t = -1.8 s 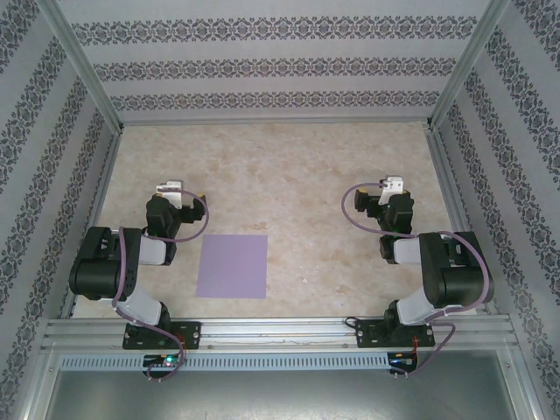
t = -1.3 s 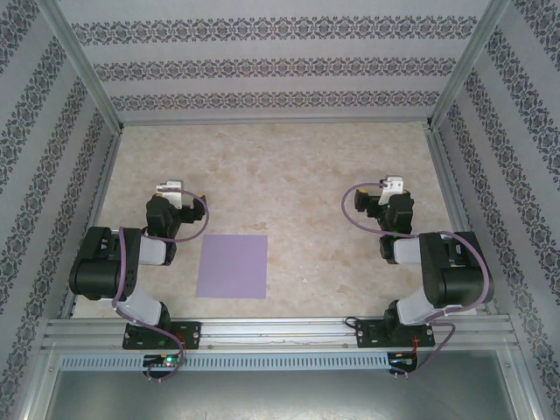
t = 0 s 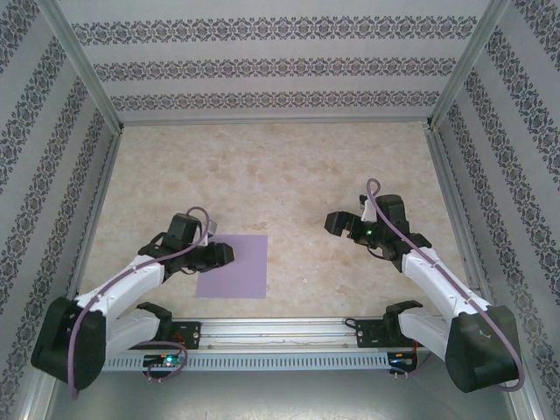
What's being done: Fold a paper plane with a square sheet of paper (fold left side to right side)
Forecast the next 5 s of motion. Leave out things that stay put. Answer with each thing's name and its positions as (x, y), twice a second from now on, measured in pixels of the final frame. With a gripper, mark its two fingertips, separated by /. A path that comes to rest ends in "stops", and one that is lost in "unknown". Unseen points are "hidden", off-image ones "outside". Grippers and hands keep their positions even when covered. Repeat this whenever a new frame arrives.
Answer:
purple paper sheet: (233, 266) (252, 255) (278, 240) (279, 238) (279, 238) (280, 237) (280, 235) (278, 233) (285, 226) (302, 211) (289, 212)
robot's left gripper: (225, 260)/(234, 257) (246, 260)/(252, 258) (281, 238)/(285, 237) (280, 230)/(285, 229) (256, 246)/(258, 245) (257, 250)/(258, 249) (259, 249)/(261, 248) (260, 247)/(263, 246) (240, 221)/(252, 219) (235, 214)/(246, 222) (253, 203)/(258, 216)
robot's right gripper: (327, 222)/(348, 230) (329, 224)/(352, 232) (332, 226)/(357, 234) (323, 220)/(348, 223) (283, 217)/(310, 212) (284, 222)/(311, 217) (278, 229)/(301, 223) (278, 236)/(291, 232) (280, 229)/(288, 229) (293, 208)/(297, 208) (284, 217)/(285, 214)

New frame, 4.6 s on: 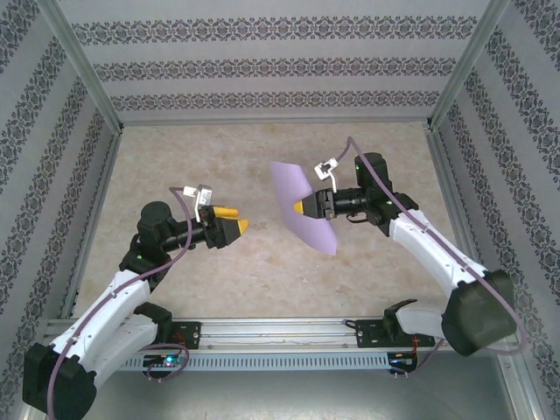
purple paper sheet: (304, 208) (286, 213) (280, 216) (279, 234) (277, 246) (277, 247) (280, 246) stops
robot's left gripper: (238, 212)/(247, 222) (258, 203)/(262, 217) (262, 210)/(262, 210) (262, 233)/(262, 233) (255, 247)/(255, 247) (255, 244)/(260, 242) (269, 237)/(276, 235) (278, 239)/(283, 238) (281, 236)/(281, 236) stops
robot's right gripper: (294, 208)/(296, 207) (281, 217)/(281, 214) (286, 207)/(289, 204) (312, 209)/(322, 210) (299, 238)/(299, 238) (300, 246)/(300, 246) (296, 245)/(297, 245) (294, 245)/(294, 246) (294, 244)/(297, 245) (293, 233)/(302, 237) (285, 241)/(288, 242)

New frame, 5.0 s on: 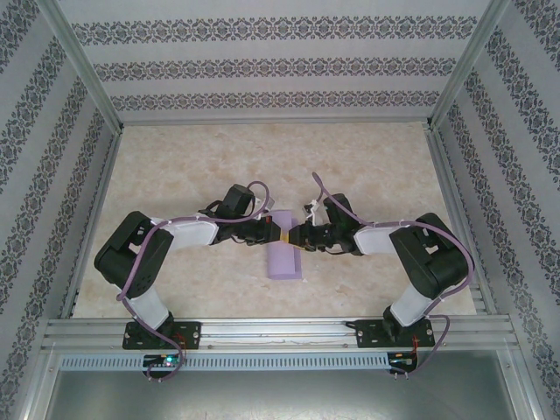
robot's left gripper: (283, 238)/(283, 238) (271, 228)/(277, 228) (265, 242)/(276, 241) (268, 245)/(278, 244) (268, 245)/(279, 245) (268, 246)/(281, 246) (268, 246)/(282, 246) (268, 246)/(282, 247) (268, 246)/(282, 247) (266, 244)/(282, 246) (281, 231)/(284, 231)
robot's right gripper: (285, 241)/(288, 242) (290, 241)/(290, 242) (291, 242)/(292, 243) (291, 243)/(294, 244) (309, 231)/(320, 235) (319, 237)/(331, 241) (319, 238)/(331, 241) (309, 244)/(317, 247) (296, 247)/(296, 247) stops

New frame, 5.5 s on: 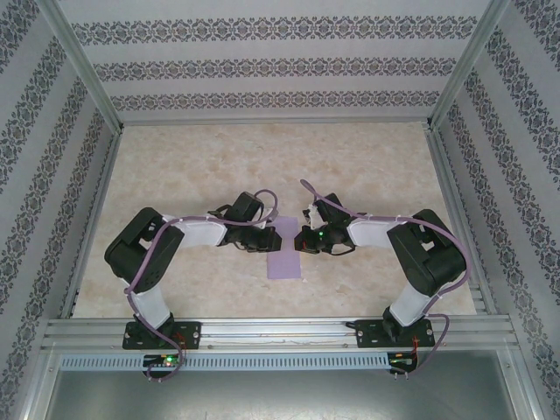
robot's left gripper: (279, 248)/(281, 248) (274, 250)/(275, 250) (270, 240)/(270, 240) (281, 250)/(281, 250) (280, 251)/(280, 251) (281, 251)/(281, 251) (277, 255)/(277, 255) (270, 263)/(270, 263) (283, 256)/(283, 256) (278, 268)/(278, 268) (273, 274)/(273, 274)
robot's right gripper: (296, 249)/(296, 249) (296, 249)/(296, 249) (296, 249)/(296, 249) (296, 249)/(296, 249) (296, 248)/(296, 248) (285, 245)/(285, 245) stops

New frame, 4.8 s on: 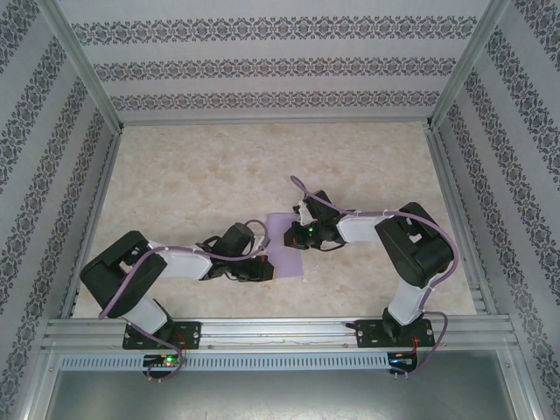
robot's left gripper: (274, 276)/(274, 276) (276, 245)/(276, 245) (277, 251)/(277, 251) (279, 252)/(279, 252) (280, 252)/(280, 252) (281, 251)/(281, 251) (280, 244)/(280, 244) (276, 239)/(276, 239) (269, 213)/(269, 213) (263, 201)/(263, 201) (271, 237)/(271, 237)
robot's right gripper: (285, 244)/(285, 244) (285, 245)/(285, 245) (284, 244)/(284, 244) (286, 243)/(286, 243) (290, 247)/(290, 247) (286, 261)/(286, 261) (286, 261)/(286, 261) stops

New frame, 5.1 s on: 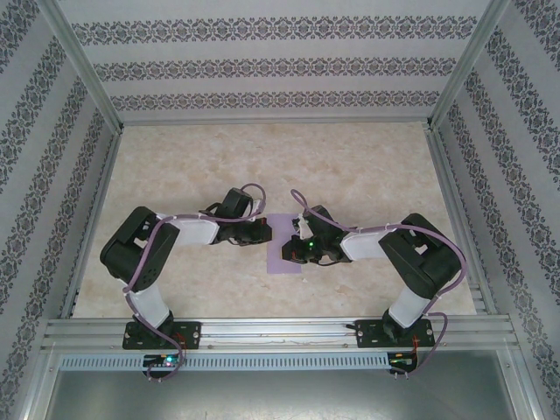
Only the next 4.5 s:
robot's right gripper: (282, 258)/(282, 258) (282, 255)/(287, 257) (301, 262)/(310, 265) (298, 265)/(305, 268) (298, 266)/(305, 268) (297, 265)/(304, 268) (293, 262)/(300, 265) (292, 251)/(299, 255) (294, 238)/(298, 241) (297, 239)/(297, 239)

